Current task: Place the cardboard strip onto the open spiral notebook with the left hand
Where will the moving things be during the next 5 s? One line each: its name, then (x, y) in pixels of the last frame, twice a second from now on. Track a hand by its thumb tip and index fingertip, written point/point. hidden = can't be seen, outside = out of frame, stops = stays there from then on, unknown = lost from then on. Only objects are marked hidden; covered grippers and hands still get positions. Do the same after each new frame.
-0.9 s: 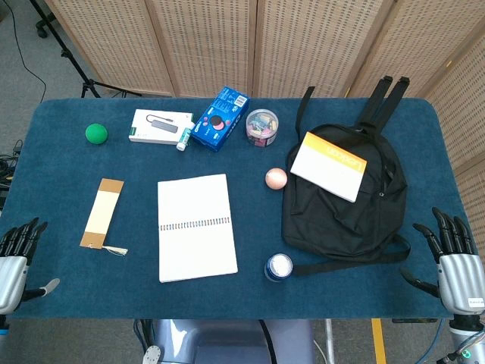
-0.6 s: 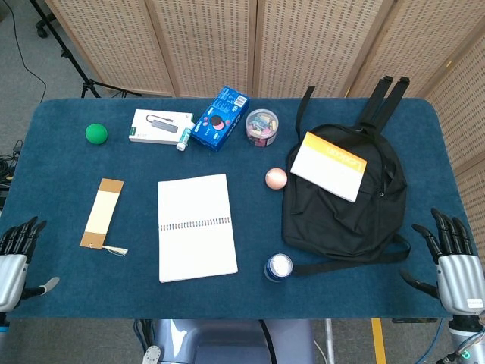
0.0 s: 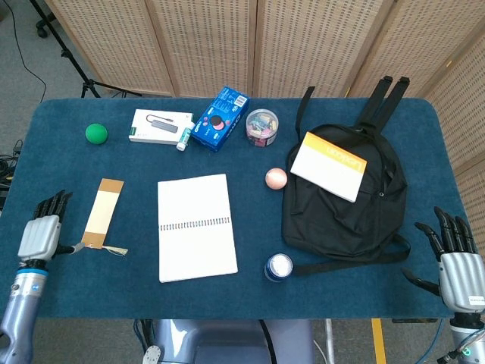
cardboard strip with tassel: (102, 213) (102, 213) (99, 208) (89, 204) (88, 203) (89, 203) (89, 203) (89, 203) (91, 204) (96, 198) (132, 203)
left robot hand: (83, 244)/(73, 193) (108, 240)/(99, 191) (97, 239)/(84, 191) (77, 231)/(61, 184) (82, 224)/(71, 191) (84, 220)/(72, 196) (86, 218)/(71, 196) (90, 218)/(76, 198) (91, 218)/(78, 199) (97, 211)/(84, 191) (128, 219)/(123, 193)

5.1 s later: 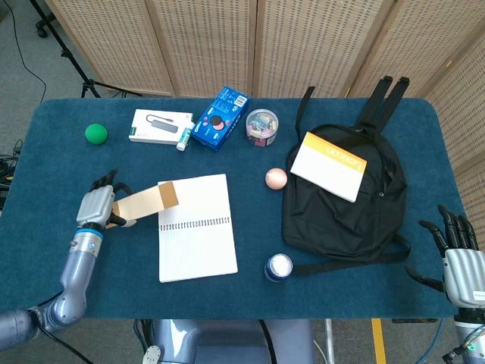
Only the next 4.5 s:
cardboard strip with tassel: (140, 205) (180, 232) (192, 234) (195, 234) (197, 236) stops
left robot hand: (136, 221)/(133, 194) (172, 247)/(173, 220) (183, 250)/(184, 224) (187, 250)/(187, 223) (190, 252)/(189, 225) (191, 253)/(191, 226) (190, 254)/(189, 227) (190, 252)/(190, 220) (182, 248)/(183, 203) (170, 242)/(173, 188)

